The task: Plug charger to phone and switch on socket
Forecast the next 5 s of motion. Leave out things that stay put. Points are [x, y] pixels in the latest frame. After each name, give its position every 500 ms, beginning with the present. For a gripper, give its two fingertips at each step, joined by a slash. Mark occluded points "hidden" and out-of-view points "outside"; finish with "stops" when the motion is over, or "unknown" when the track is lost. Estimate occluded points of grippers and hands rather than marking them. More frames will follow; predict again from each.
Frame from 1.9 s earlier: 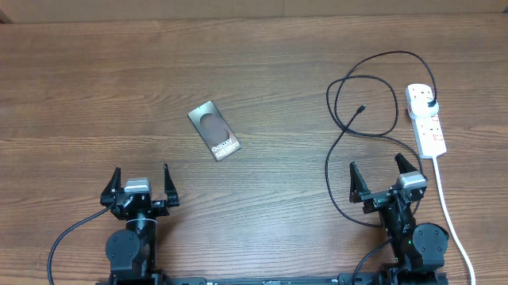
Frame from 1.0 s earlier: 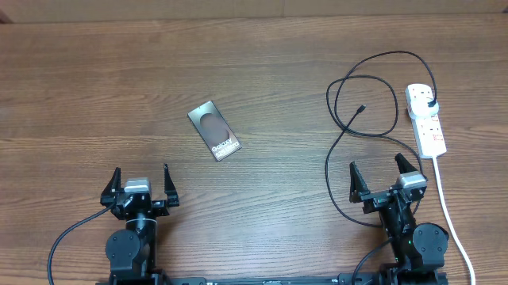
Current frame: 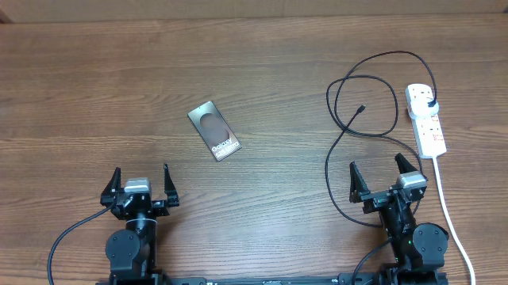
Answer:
robot's left gripper: [119, 171]/[164, 167] [119, 171]/[164, 167] [119, 171]/[164, 167] [119, 171]/[164, 167] [119, 171]/[164, 167] [119, 171]/[164, 167] [119, 171]/[164, 167] [118, 175]/[163, 171] [112, 129]/[159, 124] [163, 79]/[209, 78] [184, 101]/[222, 86]

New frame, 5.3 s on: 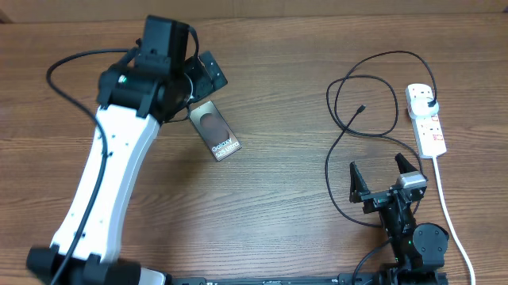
Galaxy smartphone: [214, 131] [214, 131] [214, 131] [214, 131] [214, 131] [214, 131] [214, 131] [215, 131] [215, 131] [216, 131] [234, 131]
robot's left gripper: [179, 101]/[215, 76] [187, 128]/[217, 104] [193, 136]/[221, 115] [196, 132]/[225, 113] [198, 132]/[228, 114] [198, 142]/[227, 124] [199, 142]/[228, 125] [200, 142]/[227, 125] [202, 140]/[225, 126] [204, 134]/[228, 121] [223, 139]/[248, 127]

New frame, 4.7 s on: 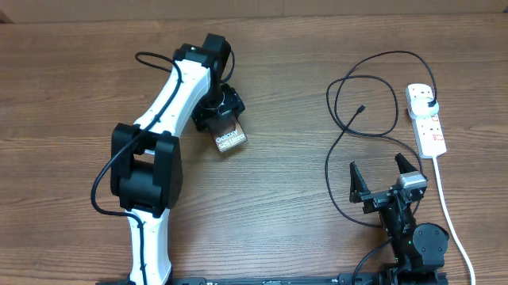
Galaxy smartphone: [222, 123] [242, 136] [257, 133] [258, 132] [259, 132] [259, 130] [260, 129] [260, 129] [259, 129] [273, 129] [312, 125]
robot's left gripper: [211, 129]/[236, 116] [235, 143]/[259, 128] [250, 141]/[272, 124] [251, 140]/[273, 123] [251, 139]/[273, 122] [251, 138]/[273, 121] [252, 137]/[274, 120] [252, 137]/[274, 120] [252, 136]/[274, 119] [239, 131]/[266, 106] [183, 97]/[209, 76]
robot's right gripper: [354, 164]/[396, 155] [354, 164]/[396, 155] [335, 177]/[369, 156] [329, 190]/[349, 165] [340, 138]/[356, 128] [307, 133]/[327, 141] [259, 151]/[293, 157] [251, 138]/[274, 145] [257, 136]/[263, 138] [269, 136]/[269, 136] [349, 125]/[349, 125]

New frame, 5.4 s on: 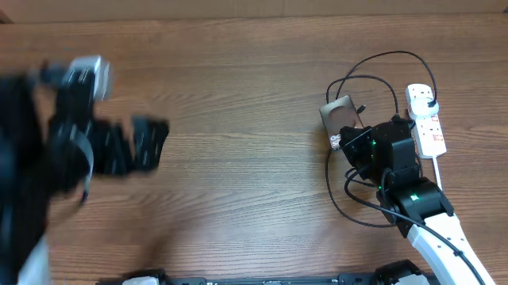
Galaxy smartphone: [343, 123] [305, 128] [266, 133] [252, 140] [249, 140] [247, 139] [245, 139] [245, 139] [245, 139] [245, 139] [240, 138]
robot's left gripper: [117, 124]/[168, 122] [163, 149]/[187, 122] [228, 149]/[228, 117] [243, 144]/[244, 125] [245, 139]/[245, 131] [244, 135]/[244, 134] [240, 132]/[240, 132] stops
robot's right gripper: [346, 132]/[346, 132] [327, 129]/[327, 129] [278, 136]/[278, 136] [258, 149]/[258, 149] [256, 147]/[256, 147] [249, 142]/[252, 159] [269, 137]/[298, 151] [340, 101]/[369, 122] [345, 114]/[361, 124] [344, 118]/[360, 128] [352, 118]/[353, 119]

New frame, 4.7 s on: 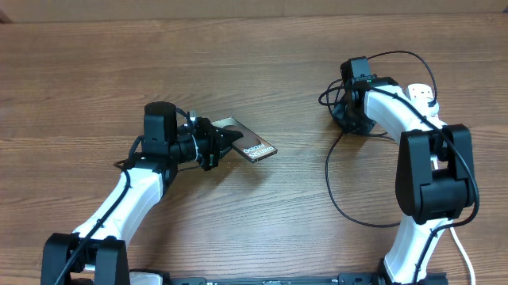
Galaxy smartphone: [245, 139] [237, 137] [229, 134] [223, 132] [217, 131] [192, 127] [196, 131] [196, 131] [212, 123] [228, 115] [235, 112]
black charger cable: [371, 131] [369, 135] [367, 140] [364, 144] [361, 145] [360, 146] [360, 146] [360, 146] [354, 147] [348, 149] [346, 150]
robot's left gripper: [240, 136]/[240, 135] [241, 136]/[241, 136] [242, 137]/[242, 136] [220, 129]/[220, 128] [220, 130]/[220, 127] [190, 123]/[190, 123] [194, 127]/[194, 127] [194, 128]/[194, 127] [200, 111]/[200, 111] [236, 107]/[236, 107] [236, 108]/[236, 108]
robot's right gripper: [346, 119]/[357, 125] [352, 124]/[352, 124] [343, 110]/[343, 110] [302, 162]/[315, 162] [290, 163]/[324, 159] [277, 168]/[310, 162] [286, 173]/[302, 169] [292, 170]/[293, 170] [278, 172]/[278, 172] [259, 192]/[259, 192] [255, 181]/[255, 181]

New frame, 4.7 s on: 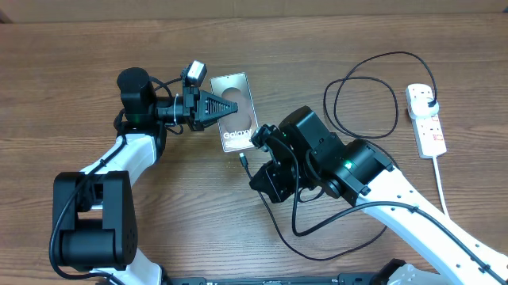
robot's right gripper: [254, 184]/[254, 184] [255, 181]/[255, 181] [256, 182]/[256, 182] [254, 180]/[254, 180] [252, 178]/[252, 178] [253, 169]/[253, 169] [253, 166]/[253, 166] [251, 163]/[251, 163] stops

